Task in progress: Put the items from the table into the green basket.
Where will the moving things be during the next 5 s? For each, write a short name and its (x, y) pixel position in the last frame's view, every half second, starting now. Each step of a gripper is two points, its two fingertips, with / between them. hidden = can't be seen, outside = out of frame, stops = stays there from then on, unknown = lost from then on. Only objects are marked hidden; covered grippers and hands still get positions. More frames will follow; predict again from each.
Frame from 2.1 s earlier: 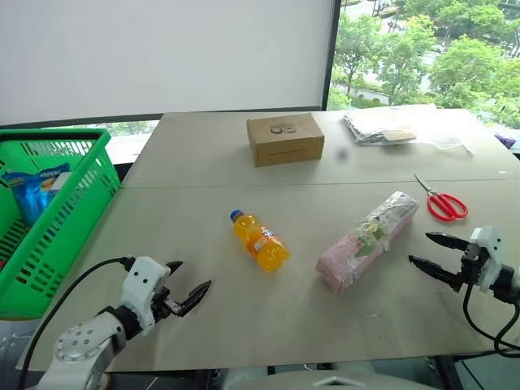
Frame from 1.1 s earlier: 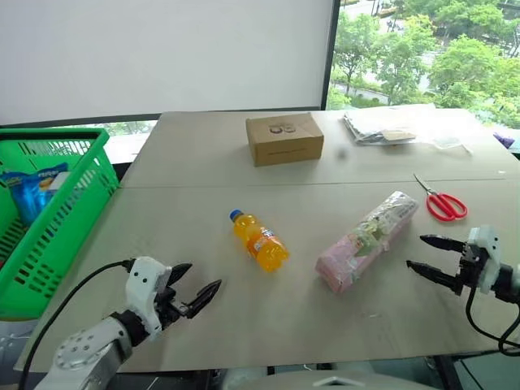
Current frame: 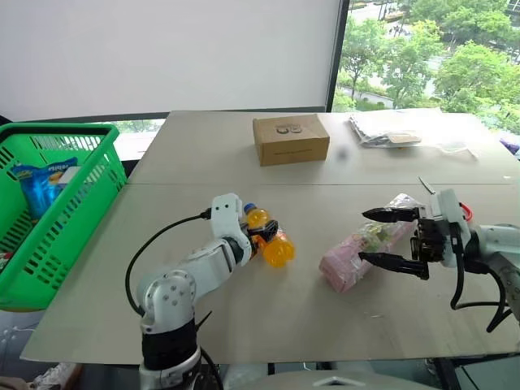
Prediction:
orange soda bottle: (269, 236) (260, 239) (248, 242) (232, 235) (199, 217) (102, 122) (10, 174) (41, 253) hidden hidden (31, 281)
long pink package: (371, 241) (360, 240) (351, 239) (349, 238) (349, 236) (370, 249) (373, 248) (375, 249) (367, 243) (358, 238) (356, 239)
left gripper: (250, 225)/(276, 223) (248, 227)/(271, 225) (240, 231)/(261, 230) (225, 226)/(245, 224) (190, 209)/(211, 206) (91, 119)/(125, 115) (0, 137)/(8, 134) (0, 153)/(16, 153) (125, 141)/(164, 153) (206, 186)/(219, 230) (218, 212)/(222, 268)
right gripper: (362, 214)/(358, 254) (362, 216)/(358, 256) (362, 215)/(358, 255) (360, 211)/(356, 251) (357, 205)/(353, 245) (329, 153)/(322, 194) (321, 142)/(314, 183) (323, 142)/(315, 183) (358, 190)/(357, 227) (367, 208)/(382, 243) (368, 208)/(389, 237)

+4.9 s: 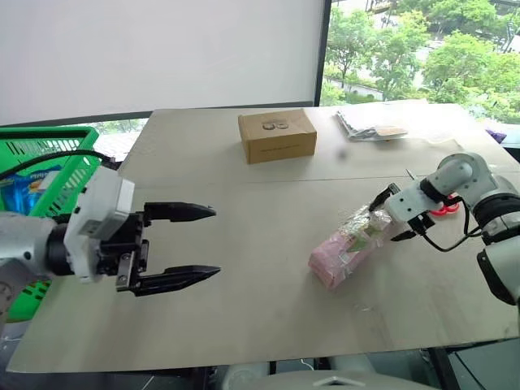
orange soda bottle: (31, 280) (29, 282) hidden hidden hidden hidden hidden hidden (23, 268) hidden hidden
long pink package: (357, 240) (351, 238) (307, 200) (264, 152) (227, 140) (222, 124) (213, 114) hidden hidden hidden (41, 167)
left gripper: (217, 213)/(221, 269) (221, 208)/(227, 266) (211, 185)/(225, 236) (218, 149)/(244, 189) (232, 130)/(266, 159) (223, 117)/(252, 132) (214, 108)/(241, 117) outside outside outside (67, 20)/(124, 37)
right gripper: (369, 209)/(391, 240) (363, 205)/(380, 227) (336, 183)/(340, 197) (303, 179)/(297, 194) (276, 193)/(271, 208) (292, 186)/(292, 220) (297, 171)/(300, 207) (304, 156)/(309, 197) (310, 145)/(314, 189) (316, 150)/(317, 190) (323, 155)/(320, 191)

